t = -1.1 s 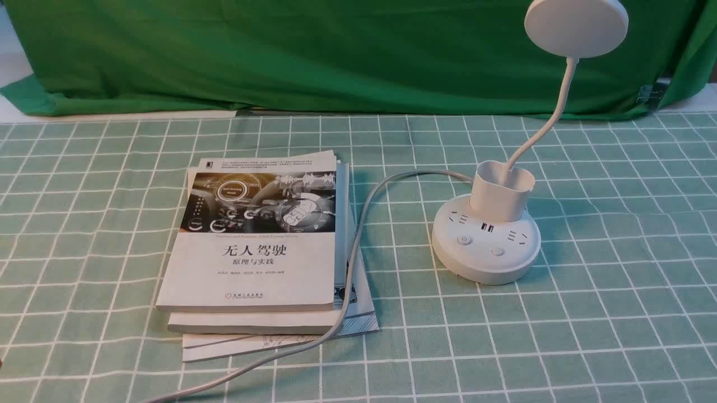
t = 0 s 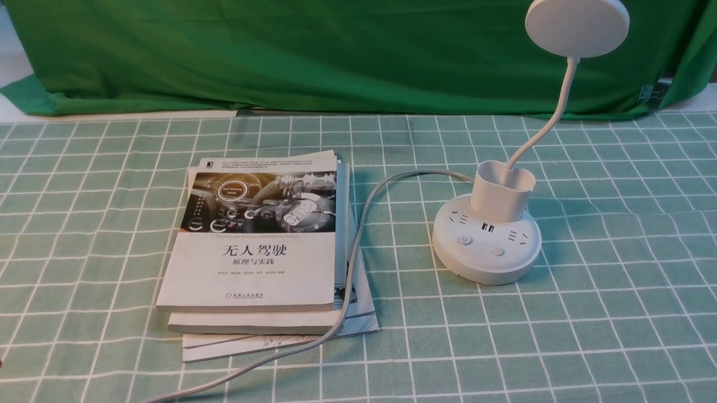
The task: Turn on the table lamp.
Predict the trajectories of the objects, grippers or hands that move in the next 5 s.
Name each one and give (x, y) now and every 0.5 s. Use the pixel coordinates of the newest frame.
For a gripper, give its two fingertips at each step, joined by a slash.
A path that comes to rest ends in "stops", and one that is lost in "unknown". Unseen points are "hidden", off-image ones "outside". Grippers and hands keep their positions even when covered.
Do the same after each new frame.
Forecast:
robot's right gripper: outside outside outside outside (608, 232)/(611, 230) (524, 224)/(526, 223) (503, 241)/(505, 240) (501, 247)/(503, 246) (499, 253)/(501, 252) (523, 201)/(526, 200) (660, 197)/(665, 195)

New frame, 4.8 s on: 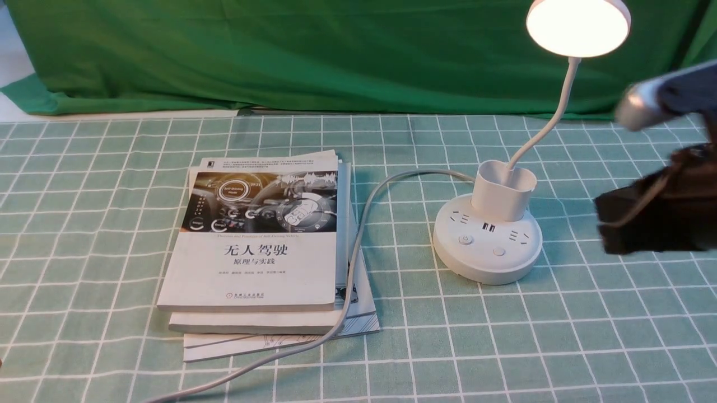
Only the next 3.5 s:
robot's right gripper: (603, 204)/(607, 203) outside outside outside outside stops

